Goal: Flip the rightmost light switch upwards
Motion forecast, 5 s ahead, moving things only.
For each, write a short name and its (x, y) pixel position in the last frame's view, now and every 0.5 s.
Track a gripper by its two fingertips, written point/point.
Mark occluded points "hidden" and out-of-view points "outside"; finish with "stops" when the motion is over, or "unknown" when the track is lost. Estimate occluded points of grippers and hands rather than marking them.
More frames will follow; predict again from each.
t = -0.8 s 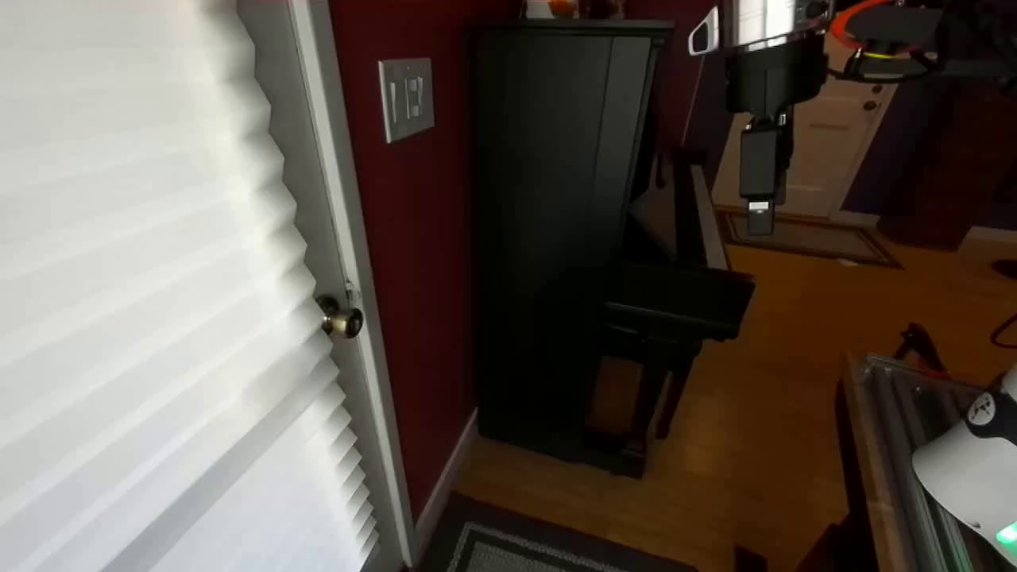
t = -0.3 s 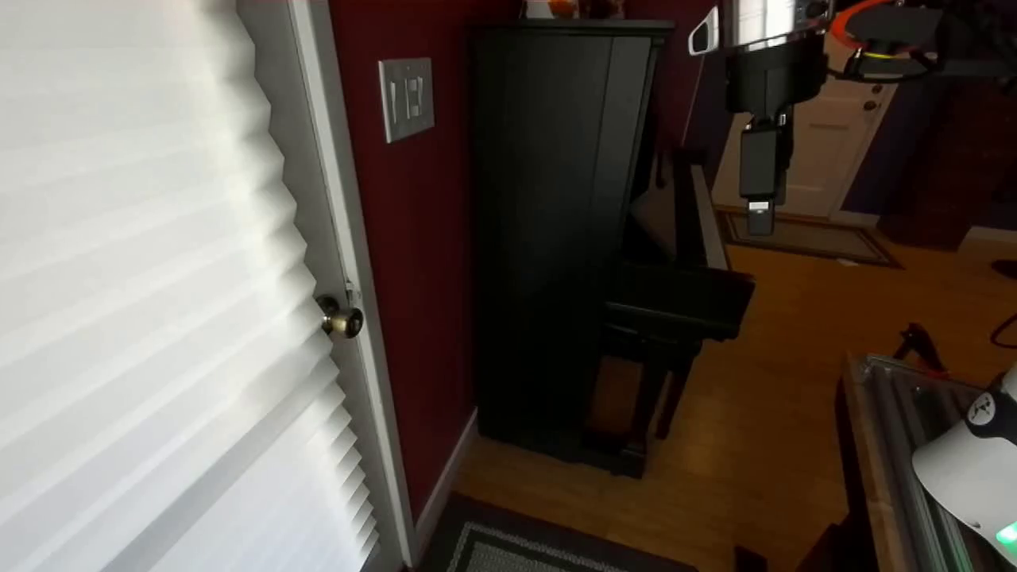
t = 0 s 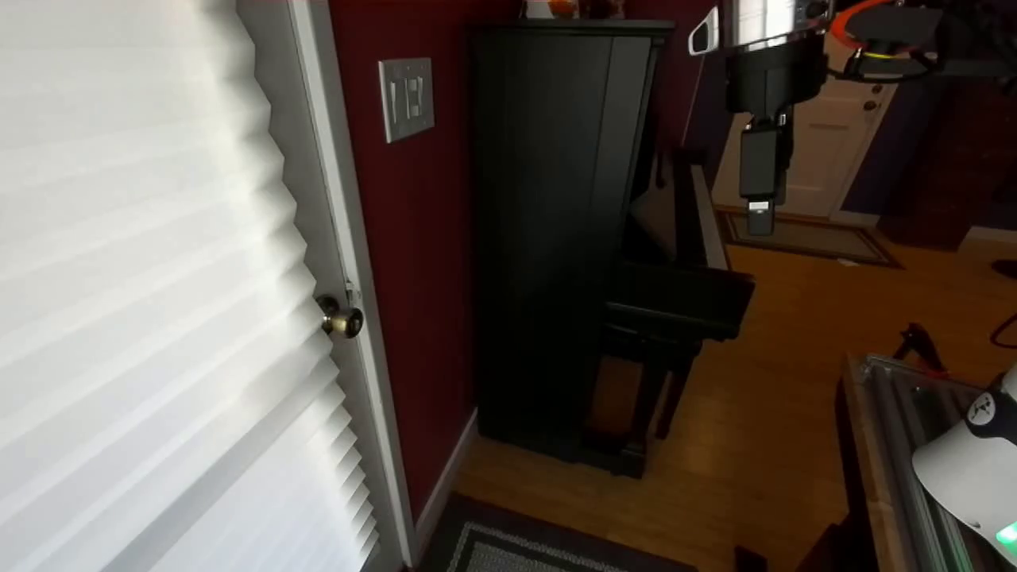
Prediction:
black robot gripper: (761, 232)/(775, 202) (713, 205)/(740, 182) (638, 145)/(671, 130) (560, 82)/(599, 75) (522, 52)/(563, 49) (509, 53)/(547, 50) (488, 60)/(512, 59) (470, 68)/(481, 69) (448, 73)/(454, 75) (429, 79)/(434, 82) (431, 92)/(436, 95)

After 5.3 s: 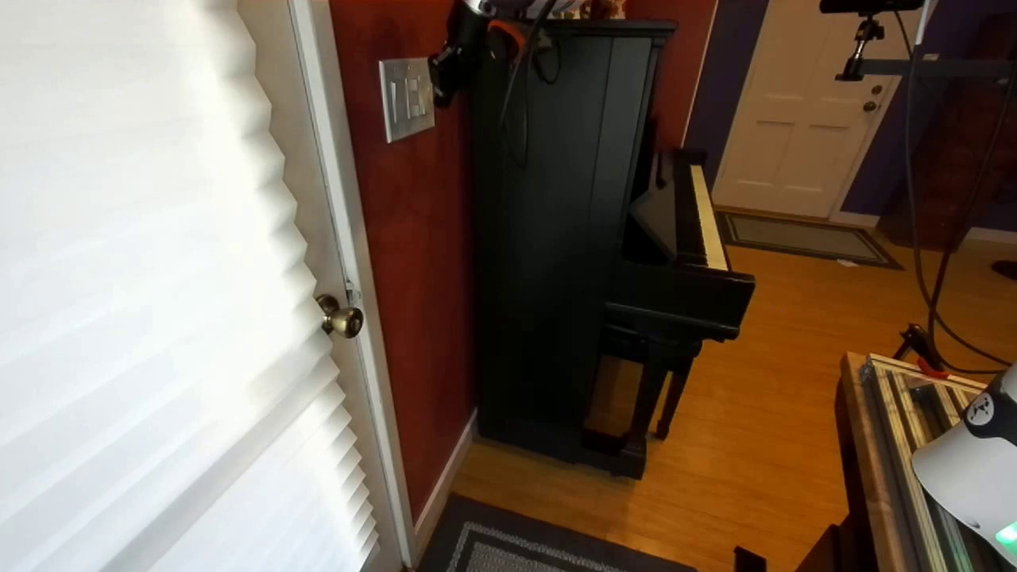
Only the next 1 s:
black robot gripper: (437, 103)/(443, 105) (468, 106)/(490, 107) (500, 109)/(536, 109)

